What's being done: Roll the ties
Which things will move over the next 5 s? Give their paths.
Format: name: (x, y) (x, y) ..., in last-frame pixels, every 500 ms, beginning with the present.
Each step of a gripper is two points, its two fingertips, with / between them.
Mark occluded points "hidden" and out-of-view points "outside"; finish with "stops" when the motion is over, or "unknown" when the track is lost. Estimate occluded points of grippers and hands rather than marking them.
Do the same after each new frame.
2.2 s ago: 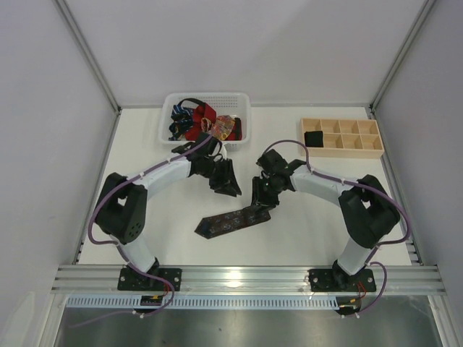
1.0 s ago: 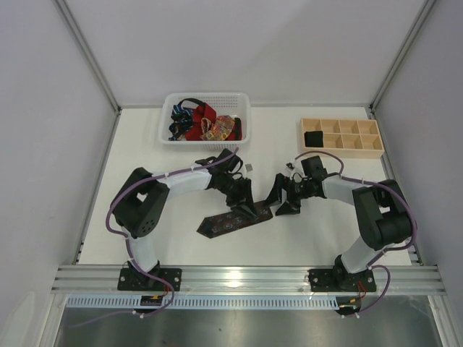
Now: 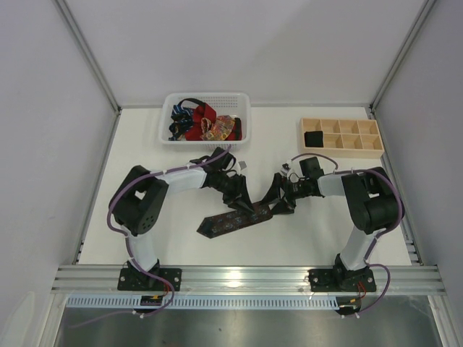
dark patterned tie: (236, 220) (236, 219) (235, 220) (236, 220) (239, 219) (240, 218) (242, 218) (242, 218) (242, 217) (247, 215) (259, 214)
robot's left gripper: (250, 211)/(253, 210) (247, 212)/(250, 210) (246, 213)/(249, 212) (245, 215)/(248, 213) (243, 211)/(246, 210) (247, 215)/(250, 213) (251, 215)/(254, 213) (251, 215)/(253, 214) (250, 215)/(253, 214) (241, 207)/(244, 206) (235, 211)/(237, 210)
robot's right gripper: (260, 205)/(269, 213) (258, 206)/(267, 214) (253, 209)/(261, 216) (254, 211)/(260, 215) (258, 208)/(266, 213) (260, 207)/(271, 214) (260, 211)/(268, 217) (257, 214)/(263, 219) (257, 215)/(261, 219) (261, 212)/(267, 216) (282, 214)/(291, 216)

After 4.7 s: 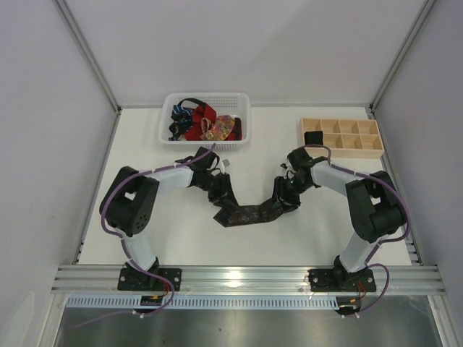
dark patterned tie: (252, 213) (263, 214) (266, 214) (257, 210) (250, 208) (246, 206) (247, 205) (247, 205) (246, 203) (244, 202) (242, 200)
robot's left gripper: (236, 208)/(239, 207) (233, 214)/(236, 213) (230, 220)/(233, 219) (227, 221)/(229, 220) (221, 209)/(224, 208) (221, 191)/(224, 190) (238, 173)/(241, 172) (249, 183)/(249, 184) (248, 189)/(248, 189) (247, 189)/(247, 189) (246, 178)/(246, 178)
robot's right gripper: (269, 211)/(277, 214) (288, 213)/(297, 213) (281, 212)/(289, 209) (262, 217)/(278, 210) (238, 210)/(257, 208) (231, 207)/(248, 208) (261, 204)/(273, 209) (264, 229)/(265, 229) (254, 222)/(254, 223) (254, 214)/(254, 215) (263, 218)/(263, 218)

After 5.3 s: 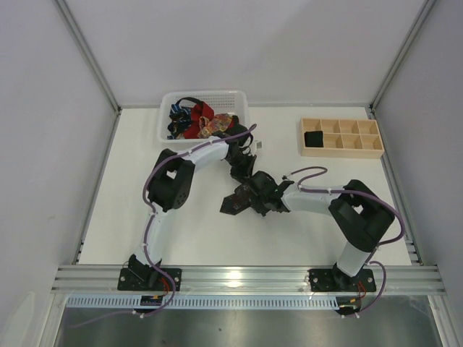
dark patterned tie: (239, 199) (244, 200) (244, 200) (244, 200) (244, 200) (243, 201) (242, 201) (241, 201) (240, 201) (268, 172) (322, 129)
robot's left gripper: (251, 188)/(251, 188) (245, 185)/(245, 185) (229, 177)/(231, 177) (248, 179)/(248, 178) (253, 186)/(253, 186) (247, 199)/(247, 199) (242, 204)/(243, 204) (240, 204)/(240, 204) (237, 205)/(238, 204) (231, 199)/(233, 198) (228, 212)/(230, 212)
robot's right gripper: (253, 205)/(253, 205) (266, 216)/(266, 217) (275, 207)/(278, 209) (269, 173)/(285, 180) (257, 172)/(265, 179) (252, 184)/(259, 191) (244, 196)/(251, 202) (242, 194)/(248, 198) (242, 201)/(243, 202) (262, 172)/(267, 173) (321, 125)/(328, 127)

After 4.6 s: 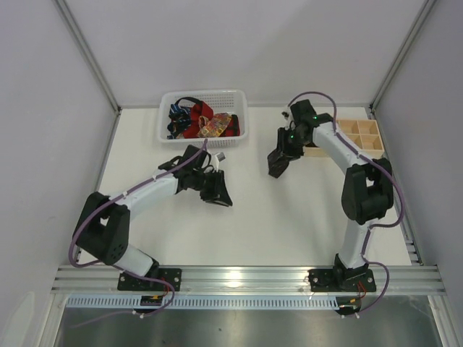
dark patterned tie: (279, 160) (332, 122) (331, 123) (339, 119) (341, 136) (343, 139) (344, 138) (348, 134) (350, 135) (351, 136) (353, 137)
robot's right gripper: (276, 162)/(281, 162) (336, 120)/(342, 122) (333, 118)/(336, 123) (342, 116)/(345, 121) (344, 132)/(348, 136) (346, 137)/(351, 141) (346, 136)/(351, 139) (349, 131)/(354, 133) (352, 132)/(357, 135) (352, 135)/(358, 137) (356, 136)/(361, 139)

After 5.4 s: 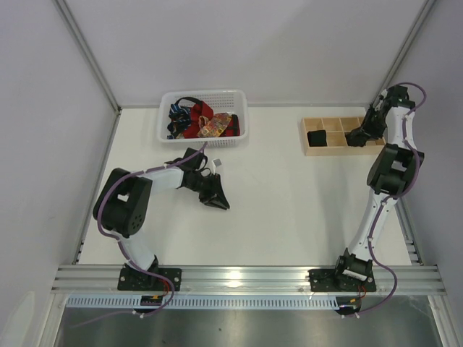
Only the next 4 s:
dark patterned tie: (356, 138) (349, 143) (344, 145) (338, 148) stops
wooden compartment box: (343, 137) (337, 141) (331, 143) (325, 145) stops
robot's left gripper: (227, 207)/(229, 207) (227, 207)/(229, 207) (226, 209)/(228, 208) (226, 208)/(227, 207) (225, 209)/(227, 208) (225, 208)/(227, 207) (225, 207)/(227, 206) (224, 206)/(226, 205) (219, 198)/(223, 196)
robot's right gripper: (356, 138)/(361, 141) (344, 148)/(350, 149) (333, 152)/(339, 153) (330, 152)/(341, 153) (327, 152)/(343, 154) (326, 146)/(346, 149) (330, 149)/(346, 152) (334, 151)/(346, 152) (330, 144)/(347, 146)

